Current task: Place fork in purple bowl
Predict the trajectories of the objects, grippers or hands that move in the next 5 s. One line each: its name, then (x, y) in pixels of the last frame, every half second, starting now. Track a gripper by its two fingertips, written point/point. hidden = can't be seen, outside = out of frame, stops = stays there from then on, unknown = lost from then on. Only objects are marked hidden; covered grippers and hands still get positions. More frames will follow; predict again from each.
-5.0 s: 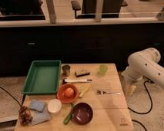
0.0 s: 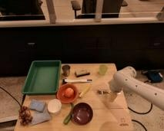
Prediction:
robot's right gripper: (110, 101)/(109, 85) (110, 101)/(108, 85) (109, 102)/(108, 86) (109, 102)/(108, 87) (109, 102)/(108, 87) (109, 103)/(109, 87) (109, 103)/(109, 88) (110, 103)/(110, 88) (109, 103)/(110, 88) stops

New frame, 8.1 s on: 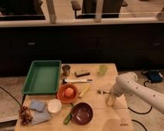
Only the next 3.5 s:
silver fork: (109, 93) (109, 93) (109, 93) (109, 93) (109, 93) (109, 93) (109, 96) (108, 97)
robot's right gripper: (109, 105)/(112, 91) (109, 105)/(113, 91) (109, 105)/(113, 91) (109, 105)/(113, 91) (109, 105)/(113, 91) (110, 103)/(112, 94) (111, 99)/(112, 97) (110, 98)/(110, 97)

